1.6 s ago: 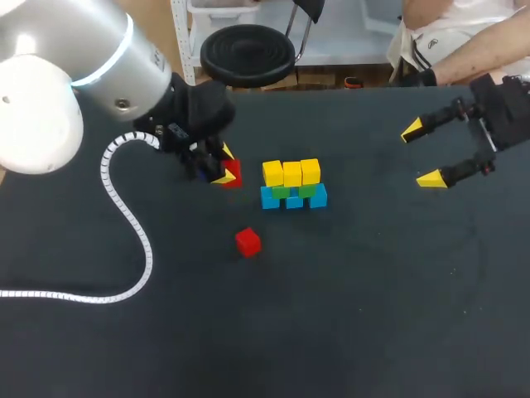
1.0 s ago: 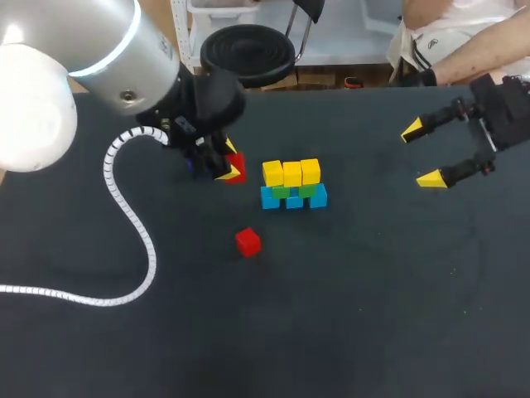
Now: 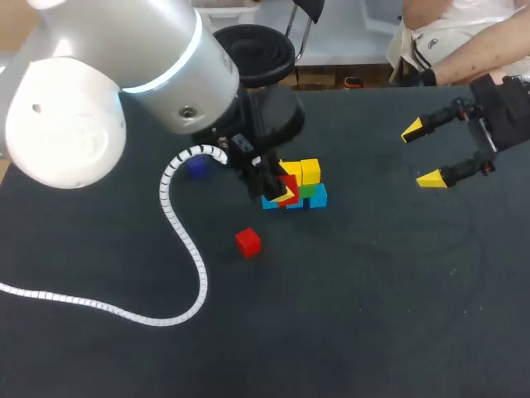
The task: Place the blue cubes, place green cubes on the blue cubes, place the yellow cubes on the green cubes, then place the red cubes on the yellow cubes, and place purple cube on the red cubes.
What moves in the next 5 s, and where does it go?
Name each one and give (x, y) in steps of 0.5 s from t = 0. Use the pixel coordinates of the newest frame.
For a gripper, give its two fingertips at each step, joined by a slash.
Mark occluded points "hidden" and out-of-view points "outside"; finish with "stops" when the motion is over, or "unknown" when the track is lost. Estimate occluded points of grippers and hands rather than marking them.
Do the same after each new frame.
red cube: (287, 191) (293, 185) (300, 180) (307, 175) (296, 172) (292, 165) (289, 167) (287, 165) (285, 160) stops
robot's left gripper: (281, 178)/(285, 194) (292, 170)/(296, 186) (293, 169)/(296, 185) (302, 164)/(305, 178) (290, 162)/(294, 175) (287, 156)/(291, 168) (284, 158)/(288, 170) (282, 156)/(286, 167) (281, 151)/(285, 162) stops

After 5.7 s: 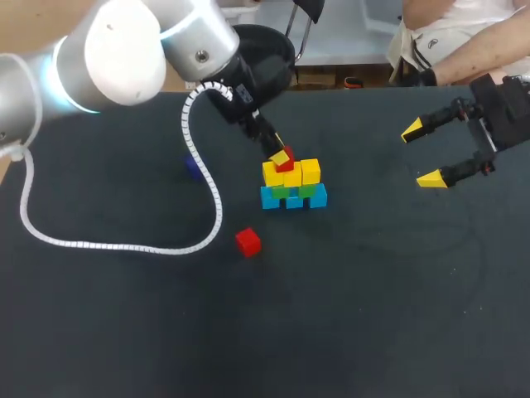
robot's left gripper: (279, 151)/(282, 160) (279, 149)/(282, 159) (280, 151)/(283, 161) (280, 152)/(283, 162) (280, 149)/(284, 163) (279, 134)/(290, 161) (274, 126)/(283, 154) (277, 163)/(279, 167) (277, 188)/(277, 188) (292, 194)/(292, 194) (297, 189)/(297, 190)

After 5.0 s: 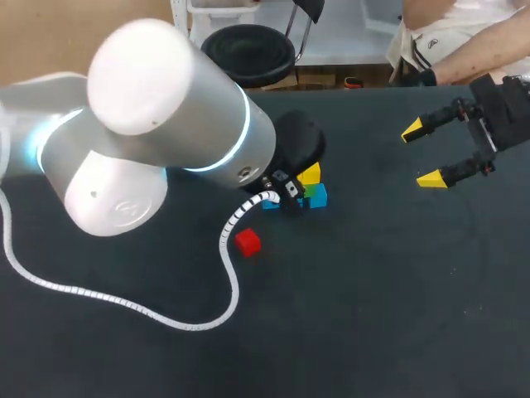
robot's left gripper: (297, 189)/(297, 190) (300, 186)/(300, 186) (303, 184)/(303, 184) (302, 177)/(302, 177) (301, 174)/(301, 174) (302, 170)/(302, 170) (295, 171)/(295, 171) stops

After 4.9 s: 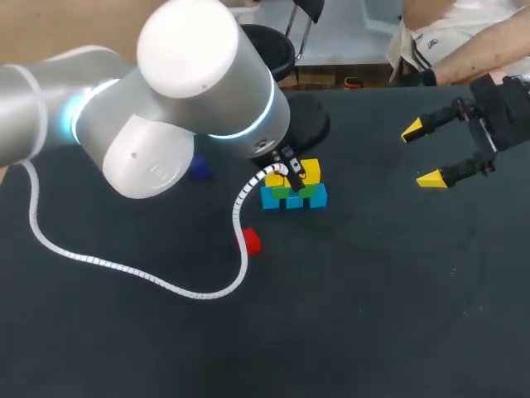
robot's left gripper: (294, 168)/(294, 169) (295, 167)/(295, 167) (294, 164)/(294, 164) (296, 161)/(296, 161) (291, 160)/(295, 170) (253, 139)/(272, 183) (222, 153)/(240, 195) (210, 208)/(236, 253) (211, 223)/(238, 263) (221, 231)/(249, 269) (232, 228)/(257, 260)

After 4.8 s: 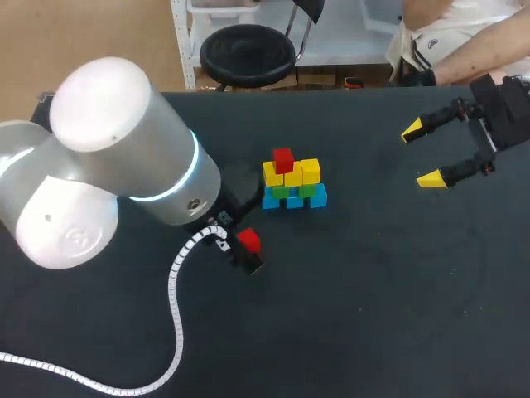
red cube: (248, 242) (248, 242) (248, 242) (248, 242) (248, 242) (248, 242) (248, 242) (247, 242) (252, 245) (285, 260) (313, 269)
robot's left gripper: (226, 228)/(254, 265) (238, 233)/(257, 258) (250, 248)/(251, 248) (241, 250)/(242, 251) (239, 239)/(259, 265) (235, 230)/(263, 264) (227, 227)/(255, 261) (237, 230)/(255, 253) (242, 238)/(251, 250) (271, 247)/(276, 265) (318, 267)/(324, 287)

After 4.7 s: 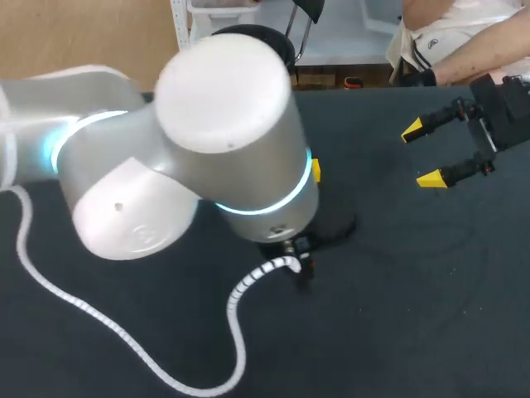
red cube: (303, 269) (320, 269) (337, 269) (340, 271) (324, 277) (315, 280) stops
robot's left gripper: (294, 252)/(300, 271) (338, 269)/(343, 288) (349, 263)/(355, 280) (340, 259)/(346, 275) (336, 250)/(350, 284) (329, 208)/(339, 255) (270, 174)/(282, 216) (246, 161)/(255, 197) (238, 136)/(246, 171) (212, 126)/(222, 156) (210, 126)/(220, 156)

